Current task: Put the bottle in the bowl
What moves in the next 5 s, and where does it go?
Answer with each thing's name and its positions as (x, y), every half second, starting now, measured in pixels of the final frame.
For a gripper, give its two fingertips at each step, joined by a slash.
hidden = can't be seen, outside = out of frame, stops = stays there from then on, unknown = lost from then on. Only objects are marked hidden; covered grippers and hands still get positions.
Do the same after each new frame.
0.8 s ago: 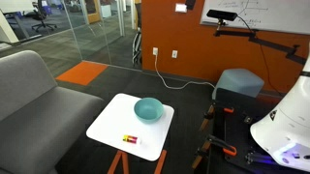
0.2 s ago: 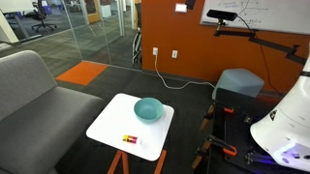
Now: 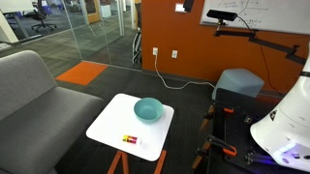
small red and yellow bottle: (131, 139) (131, 139) (131, 139) (131, 139) (131, 139) (131, 139) (128, 141) (119, 126) (130, 117) (143, 109) (152, 106)
gripper: (185, 11)/(185, 8) (151, 65)/(146, 76) (138, 105)/(129, 121) (130, 119)/(123, 135) (129, 128)/(123, 144) (126, 135)/(121, 147) (123, 137)/(120, 142) (112, 123)/(110, 129) (127, 106)/(126, 110) (141, 104)/(142, 108) (147, 103)/(148, 107)

